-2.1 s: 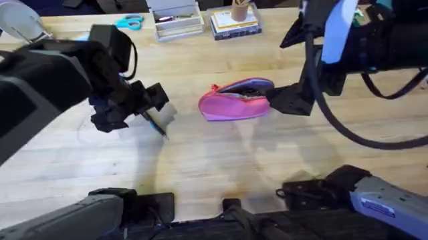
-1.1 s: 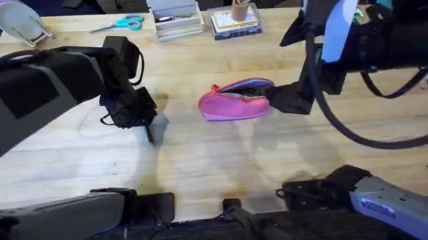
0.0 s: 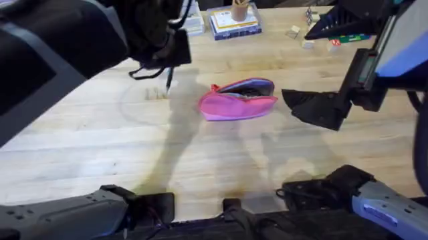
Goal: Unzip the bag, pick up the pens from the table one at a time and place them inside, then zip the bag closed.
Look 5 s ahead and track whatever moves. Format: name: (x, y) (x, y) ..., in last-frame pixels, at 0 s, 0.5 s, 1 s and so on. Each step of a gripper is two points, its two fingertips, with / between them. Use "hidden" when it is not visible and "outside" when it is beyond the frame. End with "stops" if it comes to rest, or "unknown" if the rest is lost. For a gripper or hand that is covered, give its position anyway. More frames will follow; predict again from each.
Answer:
black and teal pen: (174, 62) (218, 47) (246, 62) (249, 86) (243, 96) stops
robot's left gripper: (175, 58)/(175, 58) (226, 36)/(226, 36) (268, 49)/(268, 49) (256, 91)/(256, 91) (236, 91)/(245, 102) (233, 85)/(251, 108) (218, 48)/(244, 75) (178, 50)/(204, 70) (160, 45)/(187, 65) (163, 50)/(182, 79) (156, 56)/(167, 88)
robot's right gripper: (282, 89)/(305, 38) (282, 94)/(305, 45) (283, 96)/(305, 47) (283, 96)/(305, 47) (283, 96)/(305, 47) (283, 96)/(305, 47) (283, 96)/(305, 47) (283, 96)/(305, 47) (283, 96)/(305, 47) (277, 100)/(298, 56) (249, 88)/(270, 55)

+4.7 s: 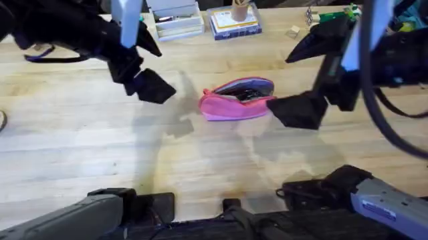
robot's left gripper: (162, 52)/(177, 84) (159, 62)/(166, 92) (170, 74)/(171, 99) (171, 74)/(172, 99) (172, 74)/(172, 99) (172, 74)/(172, 99) (172, 74)/(172, 99) (172, 74)/(172, 99) (172, 74)/(173, 99) (175, 67)/(177, 92) (195, 73)/(194, 96)
robot's right gripper: (266, 100)/(285, 60) (234, 85)/(255, 54) (201, 75)/(224, 50) (183, 90)/(203, 65) (187, 102)/(205, 81) (191, 105)/(209, 85) (199, 98)/(203, 94) (200, 97)/(201, 96) (201, 94)/(201, 94) (204, 82)/(204, 82) (205, 81)/(205, 81)

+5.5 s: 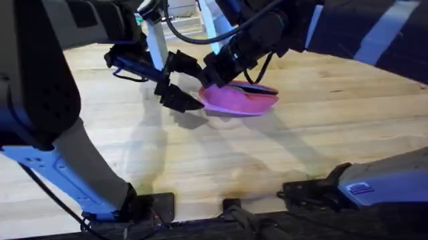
pink zippered pencil pouch: (238, 98) (239, 98) (242, 93) (245, 90) (245, 89) (248, 88) (251, 89) (249, 95) (245, 96) (241, 97) (235, 101)
robot's left gripper: (208, 79)/(206, 101) (208, 88)/(208, 88) (215, 76)/(215, 76) (216, 76)/(216, 76) (216, 76)/(216, 76) (217, 80)/(217, 80) (217, 82)/(217, 82) (216, 86)/(216, 86) (216, 86)/(216, 86) (207, 88)/(207, 88) (209, 77)/(206, 99)
robot's right gripper: (205, 81)/(205, 81) (204, 82)/(205, 81) (218, 65)/(218, 65) (232, 57)/(232, 57) (244, 60)/(244, 60) (278, 64)/(278, 64) (298, 74)/(298, 74) (297, 93)/(298, 93) (299, 92)/(299, 92) (319, 66)/(354, 70) (329, 58)/(368, 61)

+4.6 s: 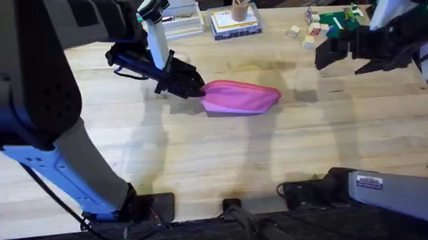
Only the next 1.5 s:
robot's left gripper: (207, 88)/(207, 88) (209, 77)/(206, 99) (206, 78)/(203, 102) (191, 48)/(191, 79)
robot's right gripper: (321, 65)/(357, 69) (328, 57)/(367, 59) (317, 66)/(355, 60) (318, 65)/(357, 59)

